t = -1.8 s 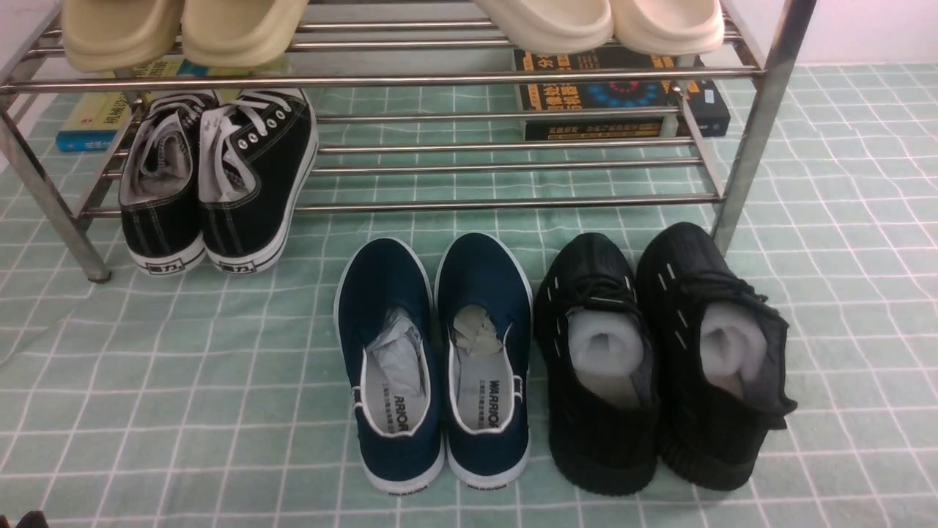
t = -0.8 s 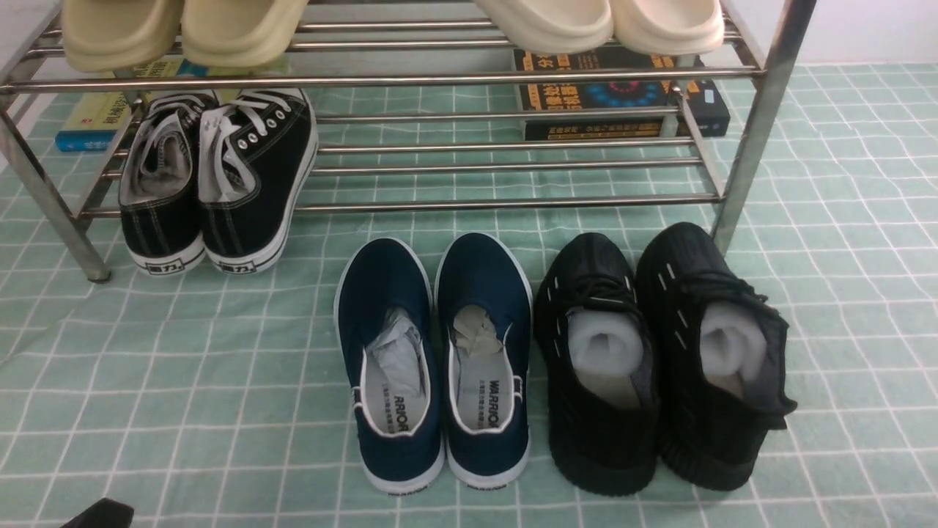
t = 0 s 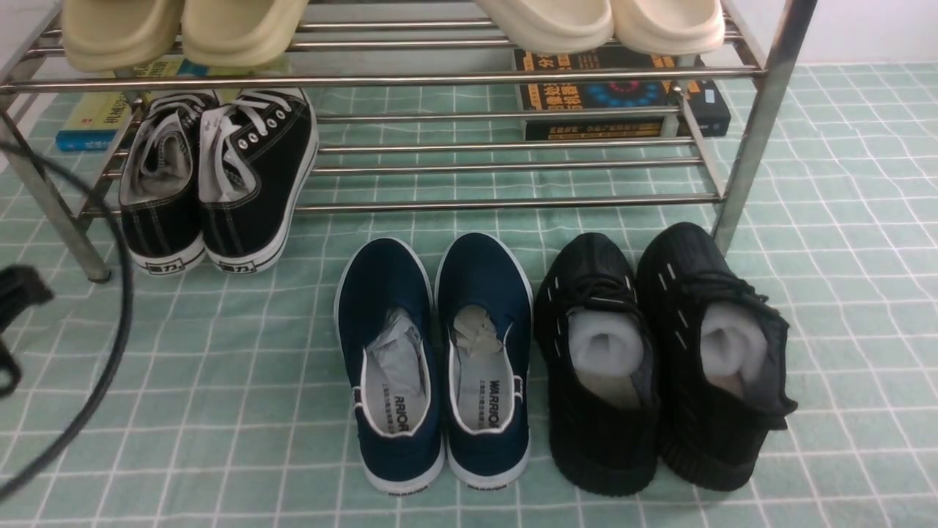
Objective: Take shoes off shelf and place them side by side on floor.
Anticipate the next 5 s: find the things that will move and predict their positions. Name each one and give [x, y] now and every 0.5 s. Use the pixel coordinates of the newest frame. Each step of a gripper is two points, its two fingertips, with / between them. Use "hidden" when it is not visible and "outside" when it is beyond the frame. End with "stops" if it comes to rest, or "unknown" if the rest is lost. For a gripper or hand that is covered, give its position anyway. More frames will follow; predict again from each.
black canvas sneaker with white laces: [166, 182] [166, 182] [166, 182] [166, 182] [160, 188] [118, 223] [34, 289] [52, 322] [70, 355] [87, 388] [97, 408]
robot's left gripper: outside outside [92, 197]/[109, 187] [100, 217]/[137, 192] [130, 215]/[131, 214] [60, 221]/[61, 220] outside outside outside [6, 393]/[30, 384] outside/[10, 323]

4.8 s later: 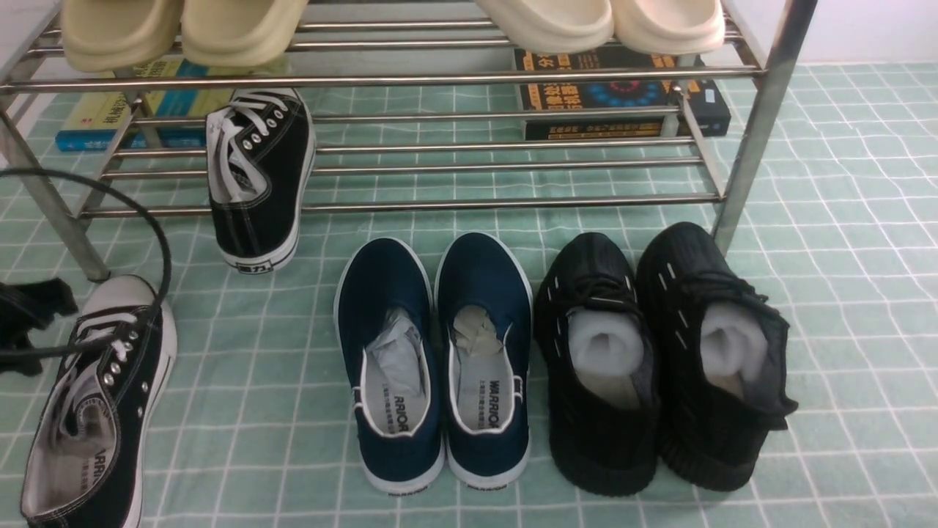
black canvas sneaker with white laces: [259, 179] [259, 179] [259, 179] [256, 179] [241, 181] [188, 203] [220, 301] [218, 364] [227, 383] stops
robot's left gripper: outside/[30, 363] [49, 270]/[50, 270] [166, 220]/[218, 200] [176, 218]/[225, 195] [209, 218]/[212, 217] [126, 218]/[128, 218] [159, 354]/[162, 354] [157, 389]/[161, 388] [103, 360]/[138, 352] outside outside

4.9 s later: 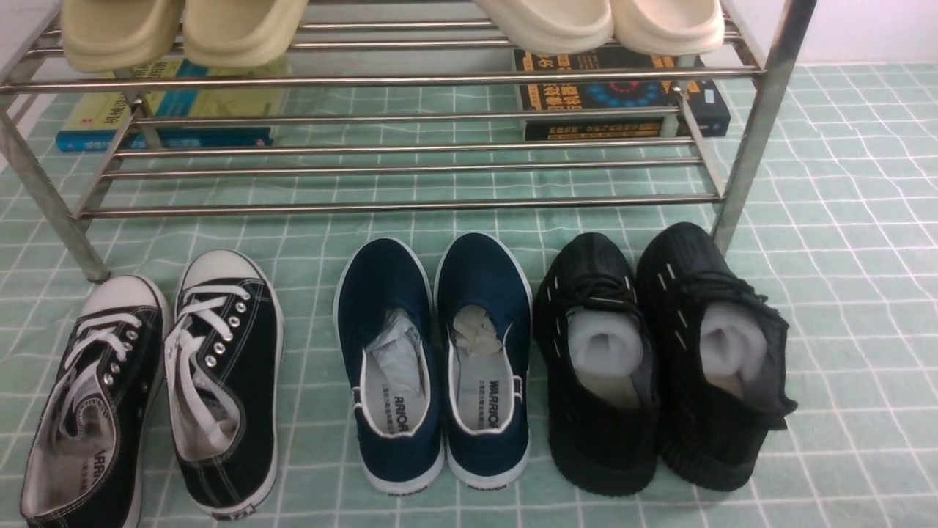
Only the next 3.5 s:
robot's left gripper: outside outside outside [47, 527]/[52, 526] outside outside outside outside

